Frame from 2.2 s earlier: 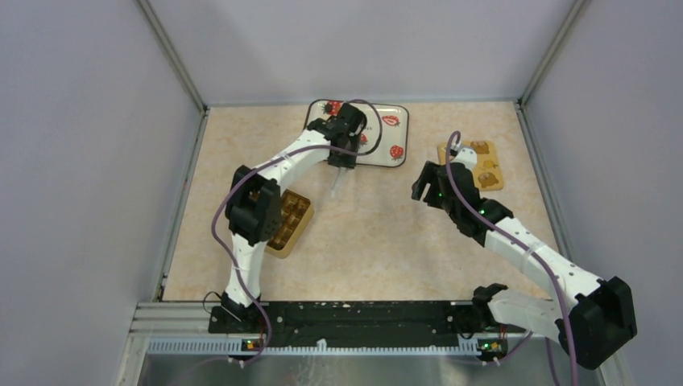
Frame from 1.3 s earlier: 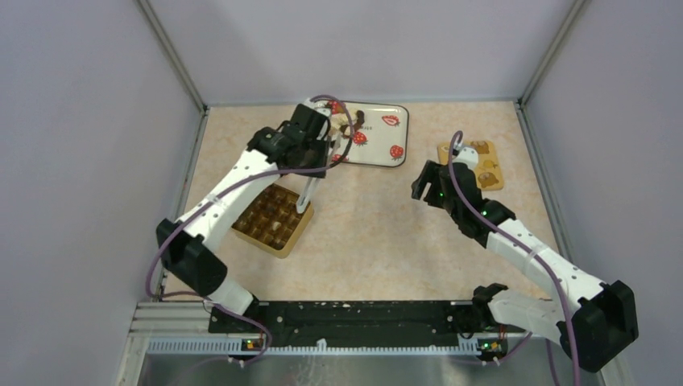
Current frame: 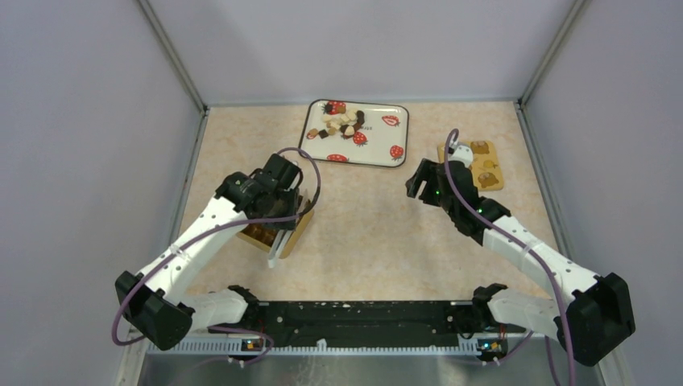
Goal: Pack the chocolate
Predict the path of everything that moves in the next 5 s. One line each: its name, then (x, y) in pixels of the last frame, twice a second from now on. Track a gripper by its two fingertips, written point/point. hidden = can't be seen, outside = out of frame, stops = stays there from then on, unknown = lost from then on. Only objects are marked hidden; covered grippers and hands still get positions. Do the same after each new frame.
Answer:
metal tongs: (288, 231) (288, 229) (291, 203) (330, 150) (341, 138) (343, 136) (345, 135) (347, 134) (348, 137) (341, 138) (324, 144)
robot's left gripper: (283, 228)/(293, 228) (281, 229)/(295, 230) (292, 200)/(297, 201) (327, 149)/(333, 149) (333, 150)/(347, 150) (336, 145)/(350, 145) (340, 140)/(352, 139) (343, 141)/(354, 141) (344, 143)/(353, 143) (338, 146)/(346, 146) (323, 149)/(332, 149)
robot's right gripper: (408, 182)/(429, 187) (408, 182)/(429, 187) (408, 182)/(429, 187) (416, 182)/(438, 188) stops

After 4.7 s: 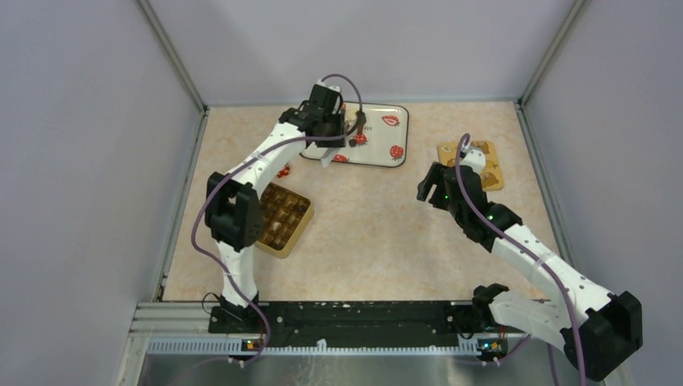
metal tongs: (338, 139) (317, 146) (274, 193) (267, 203) (261, 212) (256, 221) (257, 222) (256, 219) (270, 192) (305, 160) (334, 150)
robot's left gripper: (334, 144)/(343, 144) (312, 155)/(322, 155) (266, 198)/(277, 197) (246, 233)/(257, 230) (238, 234)/(249, 230) (241, 233)/(252, 230) (242, 235)/(252, 231) (241, 236)/(250, 233) (250, 205)/(256, 203) (309, 165)/(314, 164) (328, 155)/(338, 154)
robot's right gripper: (421, 184)/(443, 191) (418, 182)/(440, 188) (408, 183)/(430, 188) (404, 184)/(425, 188) (403, 186)/(424, 190) (403, 186)/(424, 190) (403, 186)/(424, 190) (403, 186)/(424, 190) (403, 186)/(424, 189) (410, 183)/(432, 187) (414, 184)/(436, 188)

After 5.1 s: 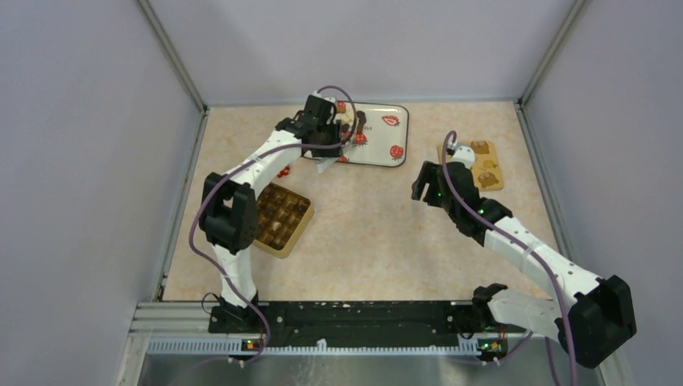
metal tongs: (340, 151) (343, 156) (344, 155) (345, 157) (342, 154) (338, 148) (299, 180) (282, 201) (272, 219) (271, 217) (273, 196)
round dark chocolate: (352, 143) (352, 143) (352, 143) (354, 139) (353, 134) (351, 127) (312, 150) hidden hidden hidden (282, 214)
robot's left gripper: (330, 155)/(341, 155) (333, 157)/(345, 157) (336, 155)/(347, 155) (337, 158)/(346, 158) (334, 155)/(343, 155) (332, 151)/(340, 151) (295, 177)/(305, 177) (271, 216)/(282, 216) (262, 226)/(273, 226) (262, 227)/(275, 226) (267, 213)/(274, 212)

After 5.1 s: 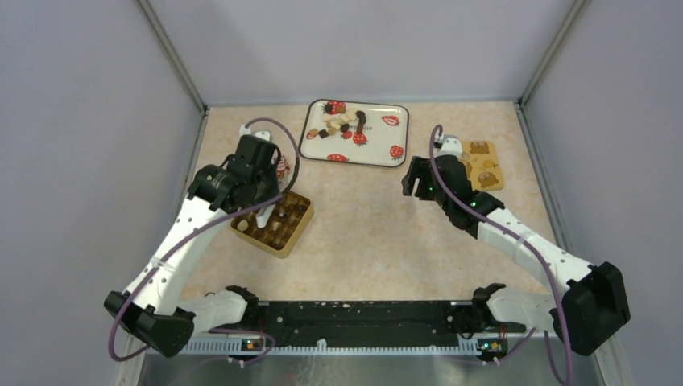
metal tongs: (273, 191) (297, 152) (308, 147) (318, 152) (321, 149) (316, 153) (286, 185) (260, 215) (257, 233) (259, 232) (261, 230)
robot's left gripper: (272, 197)/(279, 196) (301, 158)/(307, 157) (305, 156)/(315, 156) (311, 153)/(322, 152) (317, 152)/(326, 151) (316, 148)/(324, 148) (291, 163)/(300, 162) (251, 217)/(262, 215) (248, 238)/(258, 235) (254, 236)/(263, 233) (253, 236)/(265, 233)
robot's right gripper: (404, 179)/(426, 181) (406, 180)/(429, 182) (405, 182)/(427, 184) (401, 179)/(423, 181) (401, 179)/(423, 181) (401, 179)/(422, 181) (399, 179)/(421, 181) (396, 180)/(418, 182) (395, 180)/(416, 182) stops

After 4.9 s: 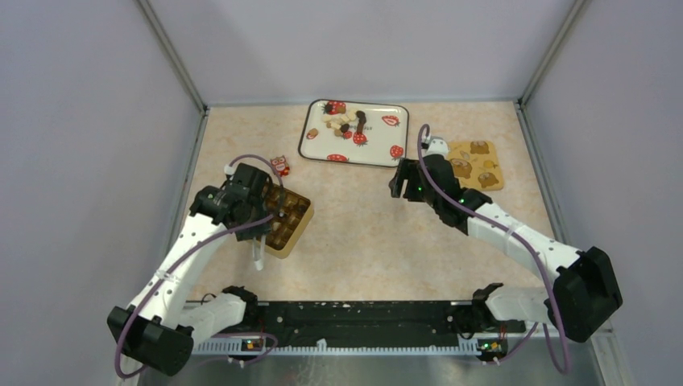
metal tongs: (261, 231) (261, 221) (286, 185) (311, 154) (321, 157) (327, 154) (324, 149) (315, 148) (287, 176) (257, 209) (254, 214)
caramel-coloured chocolate: (338, 133) (338, 133) (338, 133) (338, 133) (338, 133) (338, 132) (334, 127) (324, 123) (298, 140) hidden hidden
robot's left gripper: (253, 236)/(265, 233) (256, 228)/(261, 227) (288, 184)/(293, 183) (317, 154)/(321, 154) (318, 155)/(329, 154) (322, 151)/(333, 150) (324, 149)/(332, 148) (312, 150)/(320, 149) (278, 172)/(287, 171) (251, 204)/(261, 204) (248, 209)/(257, 209)

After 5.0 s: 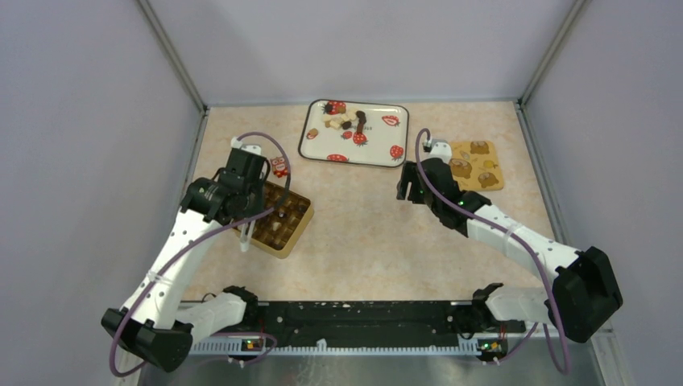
metal tongs: (254, 214) (256, 216) (258, 218) (259, 220) (260, 217) (271, 198) (317, 157) (340, 151) (343, 143) stops
robot's left gripper: (247, 209)/(257, 209) (251, 222)/(260, 221) (253, 220)/(262, 219) (253, 219)/(262, 217) (253, 219)/(263, 217) (262, 195)/(267, 194) (315, 156)/(319, 156) (341, 149)/(346, 149) (343, 150)/(347, 150) (341, 147)/(352, 148) (345, 144)/(356, 145)
robot's right gripper: (399, 185)/(421, 186) (398, 184)/(420, 185) (398, 183)/(420, 185) (398, 183)/(420, 185) (398, 183)/(420, 185) (398, 183)/(420, 185) (407, 181)/(429, 183) stops

